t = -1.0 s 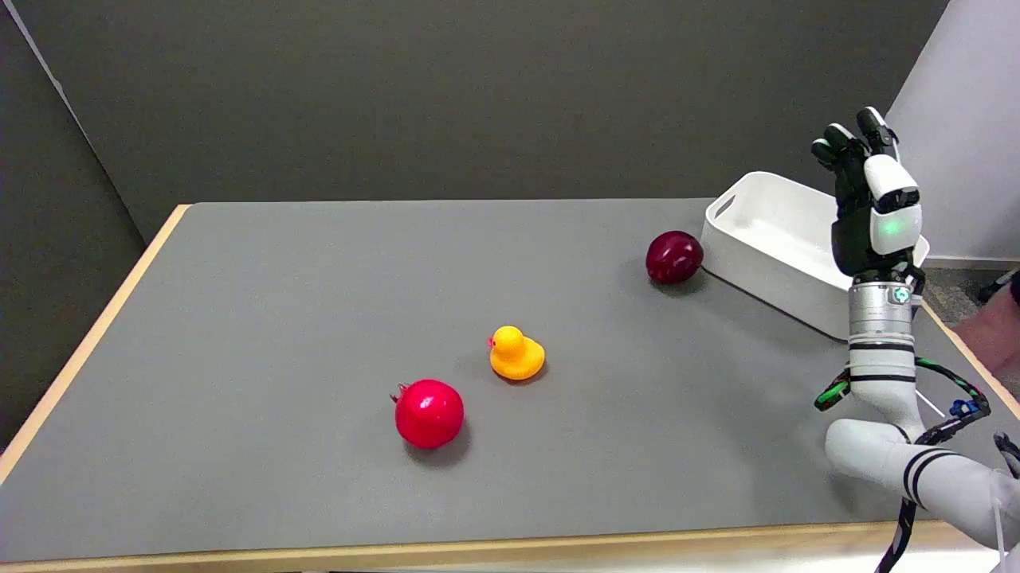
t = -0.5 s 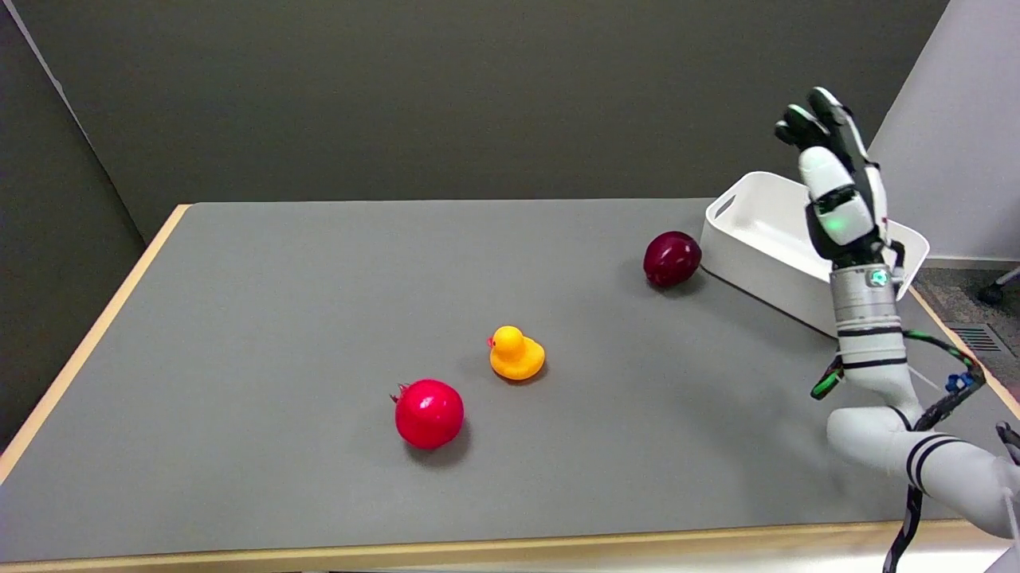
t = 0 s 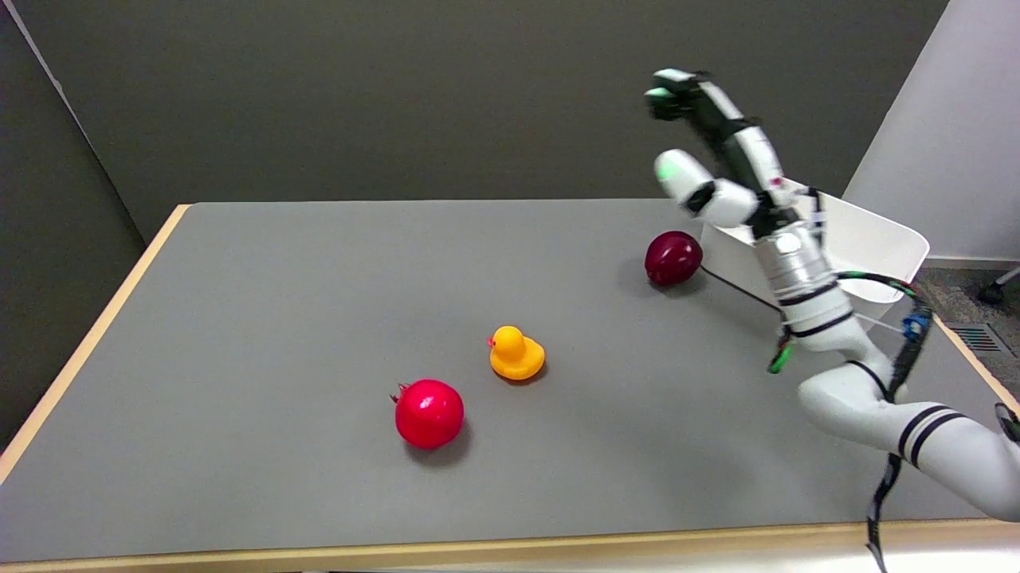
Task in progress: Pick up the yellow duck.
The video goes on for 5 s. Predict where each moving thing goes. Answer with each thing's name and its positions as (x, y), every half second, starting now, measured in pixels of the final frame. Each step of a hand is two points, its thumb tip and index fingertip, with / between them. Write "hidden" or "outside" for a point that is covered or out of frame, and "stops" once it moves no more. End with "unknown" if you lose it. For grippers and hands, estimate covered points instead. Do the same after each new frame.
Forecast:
yellow rubber duck: (516, 355) (516, 355) (516, 355) (516, 355) (516, 355) (516, 355) (516, 355) (516, 355) (519, 363) (520, 364) (535, 324)
five-fingered robot hand: (663, 159)/(658, 75) (500, 250)/(489, 158) (459, 323)/(446, 239) (469, 341)/(456, 262) (480, 358)/(465, 285) (504, 354)/(491, 285) (515, 360)/(503, 294) (511, 366)/(500, 309) (502, 371)/(510, 330) (500, 372)/(513, 334) (521, 337)/(527, 297)

